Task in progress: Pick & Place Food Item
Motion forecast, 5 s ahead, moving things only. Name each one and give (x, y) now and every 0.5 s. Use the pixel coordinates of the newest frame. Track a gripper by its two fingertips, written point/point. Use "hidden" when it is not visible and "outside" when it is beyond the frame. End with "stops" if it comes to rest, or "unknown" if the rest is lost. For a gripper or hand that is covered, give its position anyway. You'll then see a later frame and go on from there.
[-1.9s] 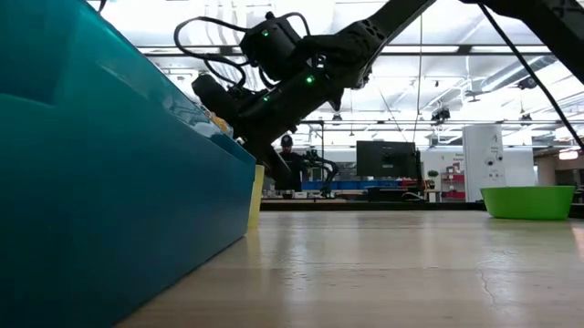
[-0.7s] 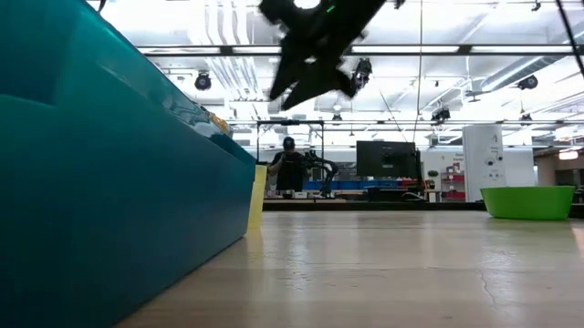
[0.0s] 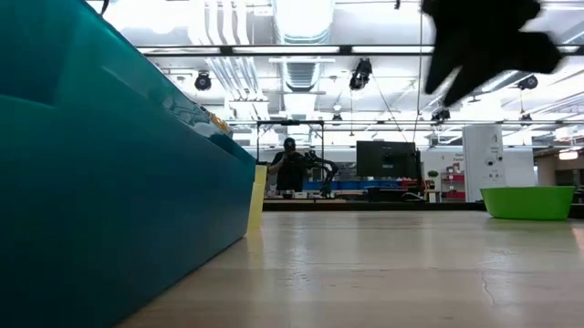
robot's right gripper: (427, 94)/(442, 104) (546, 94)/(573, 94) outside outside outside outside outside outside outside outside outside

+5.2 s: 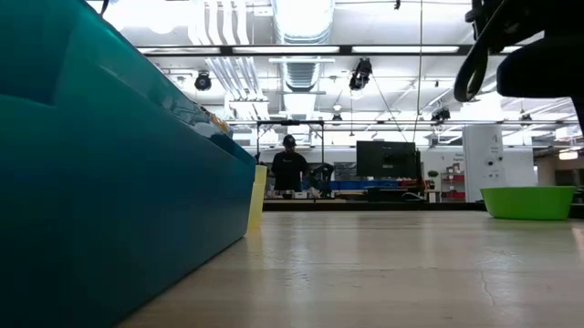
robot's right gripper: outside (582, 150)/outside (578, 150)/(580, 149) (557, 148)/(582, 138) (537, 146)/(567, 139) outside outside outside outside outside outside

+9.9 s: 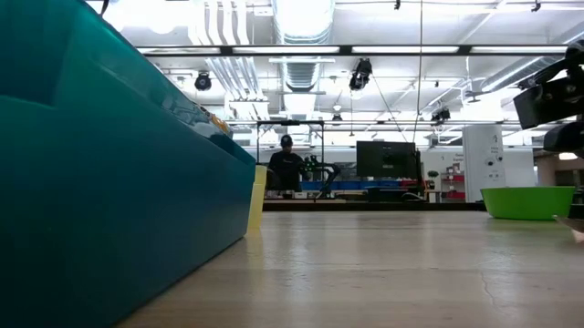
flat white food packet: (579, 225) (575, 220) (521, 174) (451, 111) (333, 85) (265, 118) hidden hidden hidden hidden hidden
robot's right gripper: outside outside (557, 190)/(555, 189) (419, 92)/(419, 92) (309, 61)/(309, 62) (247, 85)/(247, 86) (198, 101)/(199, 102) (217, 151)/(219, 152) (227, 164)/(228, 165) (215, 154)/(226, 160) (205, 140)/(221, 149)

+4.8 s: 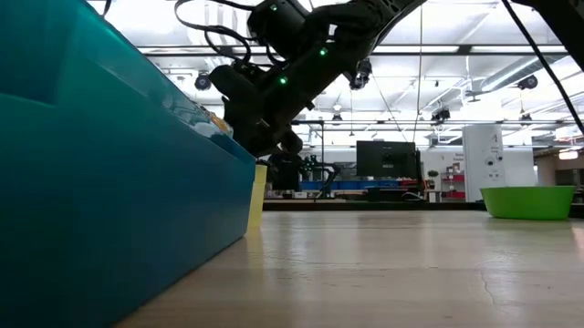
robot's right gripper: (210, 151)/(226, 160) (192, 93)/(207, 103) (295, 1)/(288, 24) (414, 18)/(396, 37) (460, 26)/(440, 44) (506, 1)/(474, 21) (510, 2)/(479, 23) (507, 8)/(477, 27) stops

